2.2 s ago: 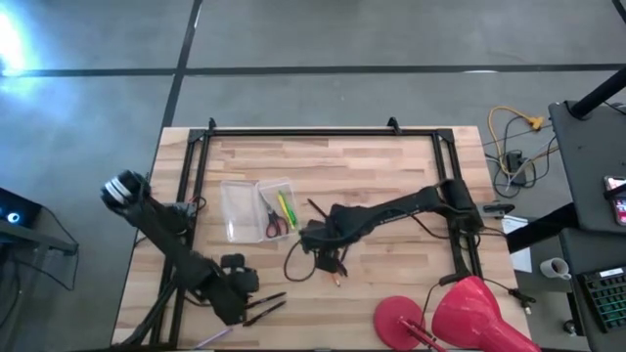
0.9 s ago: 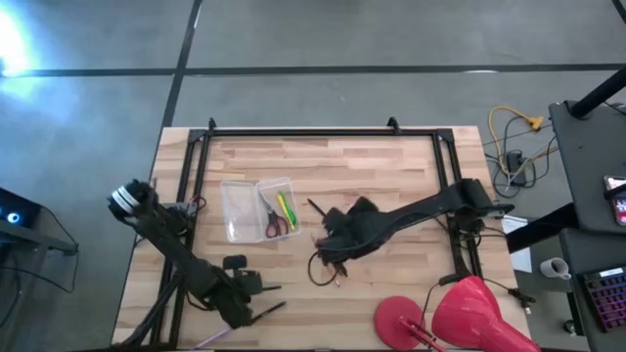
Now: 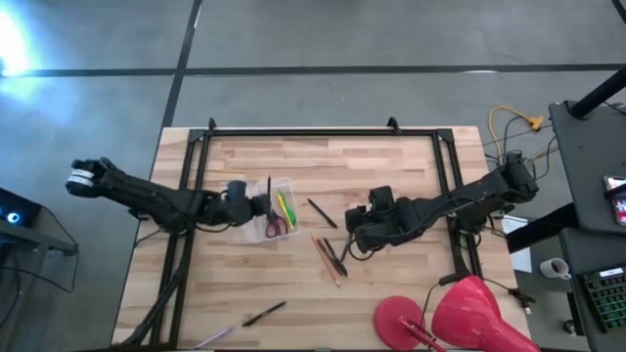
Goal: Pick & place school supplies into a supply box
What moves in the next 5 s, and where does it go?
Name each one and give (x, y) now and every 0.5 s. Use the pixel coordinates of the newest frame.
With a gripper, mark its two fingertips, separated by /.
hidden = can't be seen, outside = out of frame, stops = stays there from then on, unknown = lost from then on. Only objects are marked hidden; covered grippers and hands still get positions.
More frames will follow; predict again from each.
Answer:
black pen: (269, 198) (270, 206) (271, 212) stops
black pen: (323, 213) (323, 213) (322, 213) (320, 211) (304, 205) (282, 203) (280, 213) stops
lavender pen: (213, 338) (213, 338) (213, 338) (213, 338) (213, 338) (213, 338) (213, 338) hidden hidden hidden (221, 316)
robot's left gripper: (269, 204)/(270, 204) (276, 201)/(280, 201) (261, 206)/(266, 210) (259, 216)/(263, 221) (245, 257)/(247, 263) (226, 310)/(228, 318) (229, 328)/(231, 336) (224, 318)/(226, 325) (227, 329)/(229, 337) (225, 324)/(225, 326) (231, 313)/(231, 313)
robot's right gripper: (358, 207)/(371, 204) (343, 218)/(353, 210) (329, 221)/(337, 212) (326, 222)/(331, 216) (318, 208)/(318, 208) (283, 213)/(285, 212) (281, 212)/(288, 207) (273, 208)/(280, 201) stops

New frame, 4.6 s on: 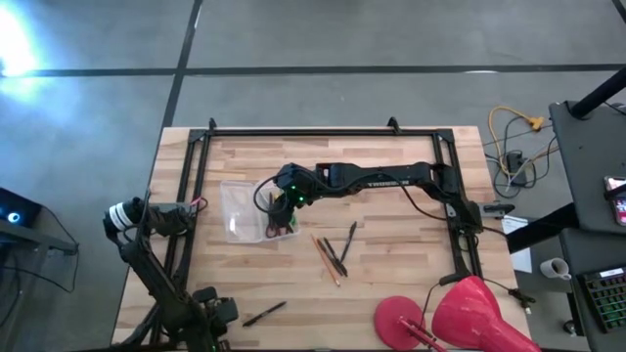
lavender pen: hidden (221, 316) (221, 315) (221, 315) hidden hidden hidden (229, 283) (247, 225) (257, 206) (256, 207)
robot's left gripper: (224, 321)/(224, 322) (235, 299)/(235, 300) (229, 293)/(229, 293) (235, 316)/(236, 325) (231, 309)/(234, 319) (228, 306)/(229, 312) (227, 308)/(228, 309) (243, 288)/(243, 289) (250, 208)/(251, 208) (259, 201)/(260, 201) (258, 200)/(258, 200)

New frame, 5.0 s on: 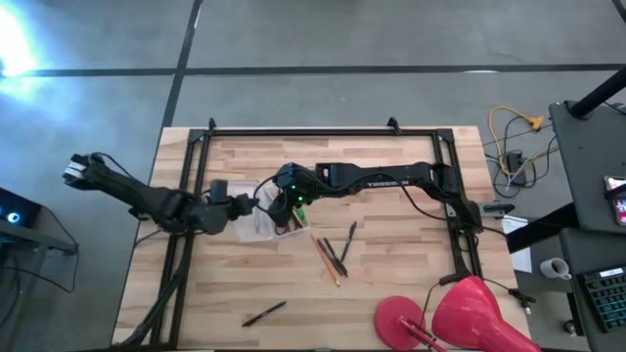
lavender pen: (256, 207) (254, 201) (255, 197) (269, 193) (282, 191) (291, 198) (294, 207) stops
robot's left gripper: (258, 200)/(258, 200) (257, 191)/(258, 191) (256, 187)/(257, 187) (268, 184)/(269, 184) (277, 188)/(278, 188) (275, 188)/(283, 187) (276, 193)/(283, 197) (272, 214)/(276, 220) stops
robot's right gripper: (271, 207)/(277, 199) (271, 207)/(277, 199) (271, 207)/(277, 199) (296, 190)/(301, 180) (304, 187)/(311, 177) (312, 195)/(318, 185) (309, 201)/(314, 190) (355, 239)/(353, 227) (358, 246)/(350, 237) (352, 248)/(344, 240) (352, 243)/(349, 240)

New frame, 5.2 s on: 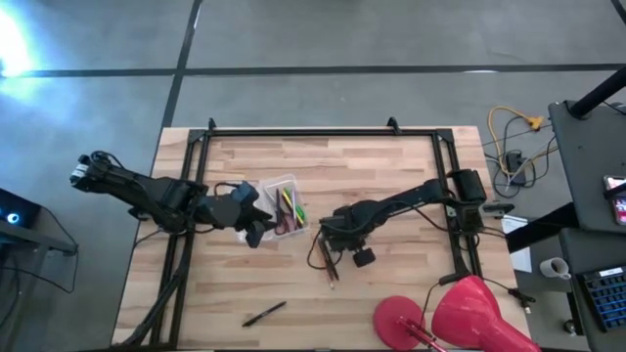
black pen: (264, 314) (264, 314) (264, 314) (264, 314) (264, 314) (264, 314) (264, 314) (265, 311) (270, 265) (277, 198) (289, 205)
robot's left gripper: (272, 218)/(277, 224) (262, 236)/(264, 244) (257, 252)/(258, 261) (257, 264)/(258, 273) (262, 270)/(264, 280) (261, 293)/(263, 303) (266, 310)/(268, 321) (262, 308)/(262, 309) (288, 278)/(288, 278) (277, 196)/(278, 196) (279, 194)/(284, 193)
robot's right gripper: (351, 244)/(350, 243) (312, 234)/(313, 234) (284, 206)/(286, 206) (286, 208)/(290, 202) (325, 218)/(327, 210) (345, 233)/(346, 224) (348, 243)/(349, 233) (348, 243)/(349, 234) (346, 220)/(350, 213) (351, 198)/(357, 192) (350, 200)/(356, 193)

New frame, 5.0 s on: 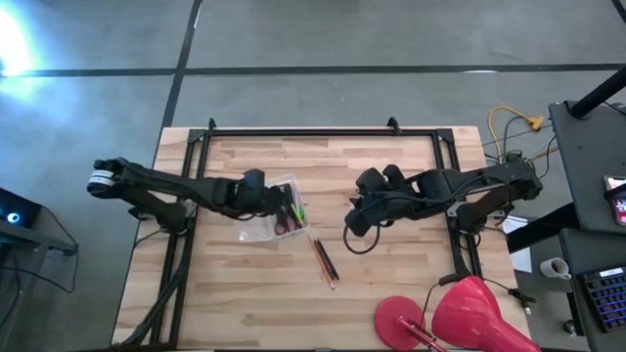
black pen: (329, 259) (329, 259) (329, 259) (329, 259) (331, 259) (313, 239) (295, 218) (288, 211) stops
dark gray pen: (324, 260) (324, 260) (324, 260) (323, 260) (304, 254) stops
orange pencil: (321, 262) (321, 262) (321, 262) (318, 262) (269, 265) (266, 262) (263, 259) (262, 258) (262, 258) (264, 259) (267, 260)
robot's left gripper: (279, 194)/(284, 193) (288, 203)/(292, 206) (285, 207)/(289, 211) (283, 219)/(286, 224) (281, 227)/(284, 232) (268, 236)/(272, 241) (247, 254)/(251, 258) (251, 274)/(254, 278) (246, 267)/(249, 271) stops
robot's right gripper: (350, 200)/(356, 193) (346, 231)/(351, 226) (326, 259)/(333, 253) (325, 258)/(331, 253) (331, 256)/(333, 254) (310, 220)/(311, 219) (287, 200)/(291, 199) (294, 204)/(300, 198) (313, 208)/(318, 201) stops

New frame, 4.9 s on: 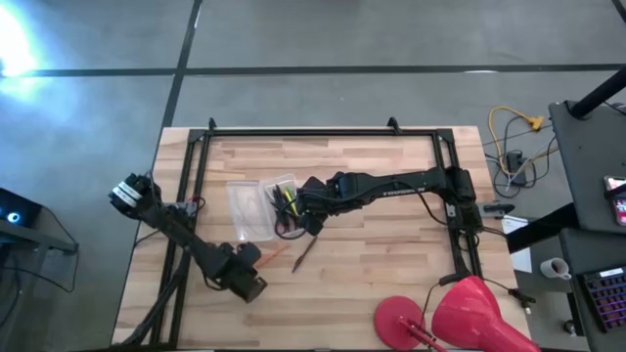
dark gray pen: (304, 254) (304, 254) (321, 254) stops
orange pencil: (267, 260) hidden (288, 296) (295, 297) (295, 297) (298, 303) (304, 285) (301, 250) (301, 245) stops
robot's left gripper: (247, 269)/(250, 272) (253, 287)/(253, 287) (275, 281)/(275, 281) (283, 291)/(285, 294) (288, 293)/(292, 303) (291, 304)/(291, 305) (300, 289)/(300, 289) (288, 220)/(288, 220) (294, 248)/(296, 250) (291, 254)/(297, 260) (287, 257)/(290, 261)
robot's right gripper: (316, 208)/(321, 201) (317, 207)/(323, 200) (339, 189)/(346, 183) (353, 216)/(360, 208) (363, 227)/(371, 219) (365, 232)/(373, 223) (373, 237)/(381, 229) stops

